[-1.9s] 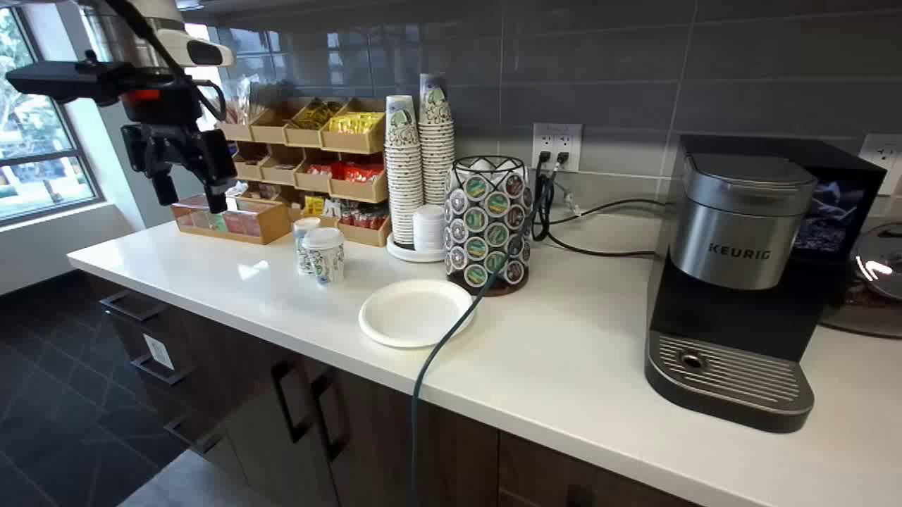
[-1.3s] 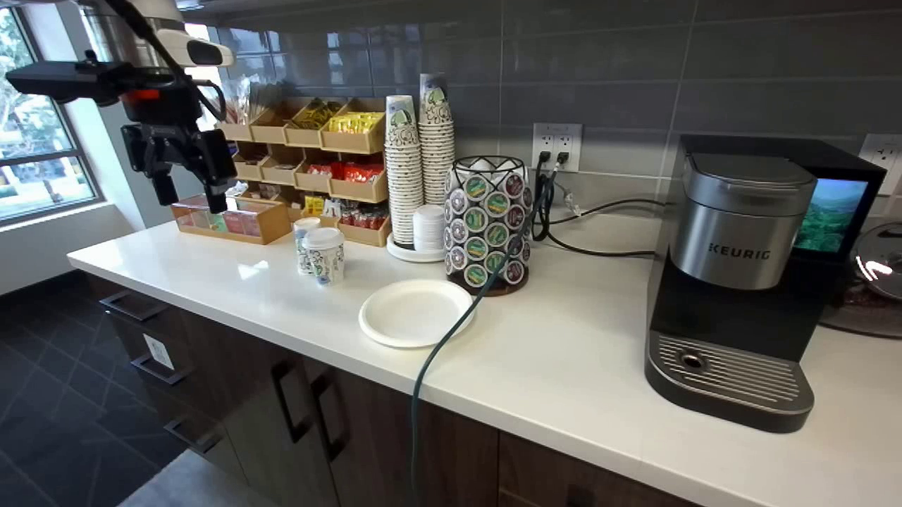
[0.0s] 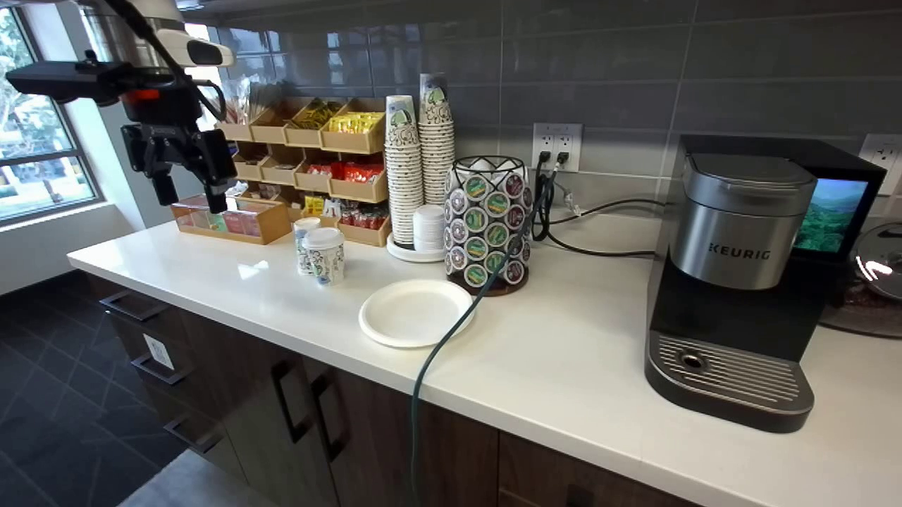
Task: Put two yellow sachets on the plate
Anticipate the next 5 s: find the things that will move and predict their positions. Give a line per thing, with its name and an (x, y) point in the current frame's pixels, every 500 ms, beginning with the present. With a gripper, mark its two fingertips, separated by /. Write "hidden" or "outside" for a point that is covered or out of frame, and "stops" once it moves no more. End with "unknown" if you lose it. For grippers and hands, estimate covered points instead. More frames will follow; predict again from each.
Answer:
gripper: (221, 212)/(173, 205) (216, 197)/(169, 193) (234, 160)/(195, 158) (297, 122)/(264, 120) (307, 118)/(275, 118) (310, 118)/(278, 118) (339, 124)/(309, 125) (356, 118)/(328, 118) (360, 119)/(339, 119) (354, 115)/(345, 116) (351, 118)/(346, 118)

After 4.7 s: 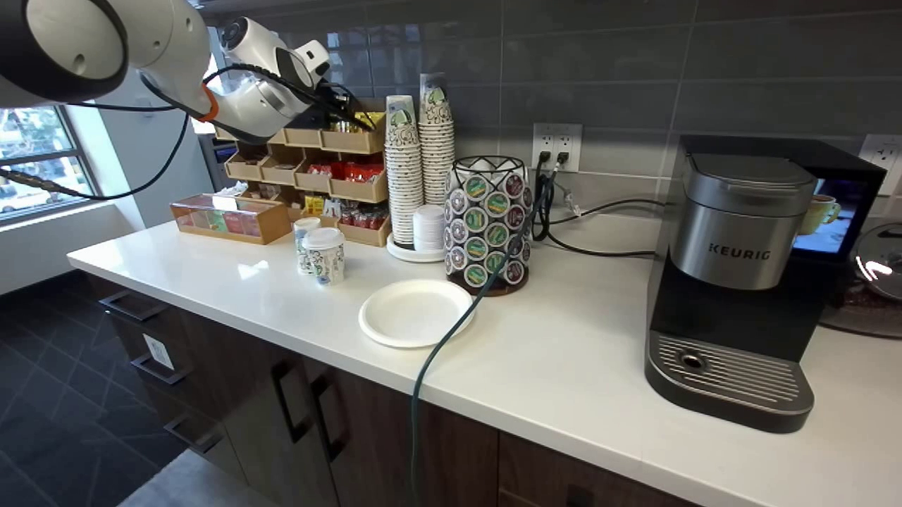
yellow sachet: (352, 124) (348, 118) (344, 113) (338, 107) (325, 103) (314, 104) (311, 129) (303, 156) (323, 183) (349, 209) (361, 221)
yellow sachet: (348, 125) (345, 120) (341, 114) (335, 109) (321, 104) (309, 105) (306, 130) (299, 158) (318, 185) (344, 211) (357, 224)
gripper: (353, 116)/(345, 116) (349, 119)/(347, 119) (348, 110)/(348, 110) (342, 87)/(342, 87) (333, 80)/(332, 79) (316, 86)/(316, 86) (316, 116)/(315, 115) (316, 145)/(316, 145) (339, 182)/(339, 182) (377, 203)/(377, 203) (377, 204)/(377, 204)

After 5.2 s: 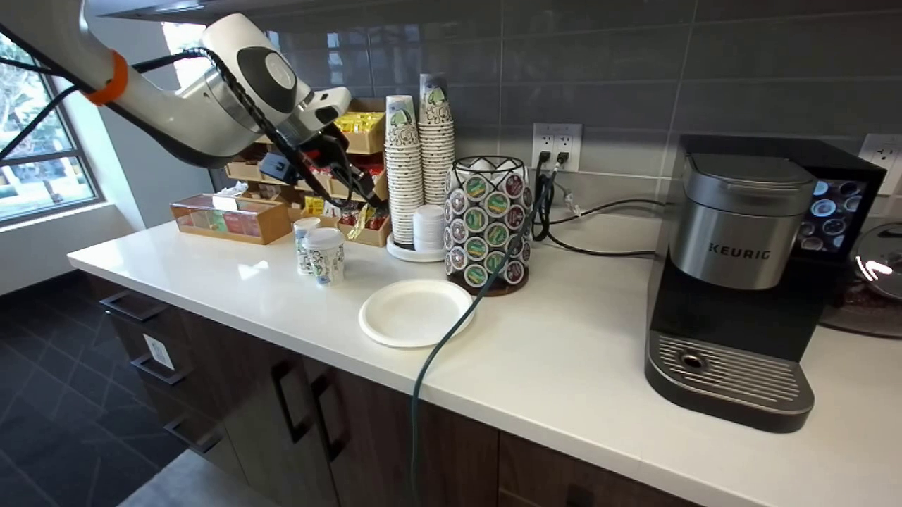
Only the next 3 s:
yellow sachet: (361, 221) (362, 255) (392, 280) (400, 310) stops
yellow sachet: (357, 224) (358, 258) (388, 284) (396, 315) (399, 323) stops
gripper: (377, 205)/(377, 205) (377, 239)/(377, 239) (407, 264)/(407, 264) (416, 290)/(413, 289) (418, 271)/(396, 266) (402, 247)/(365, 241) (368, 234)/(331, 227)

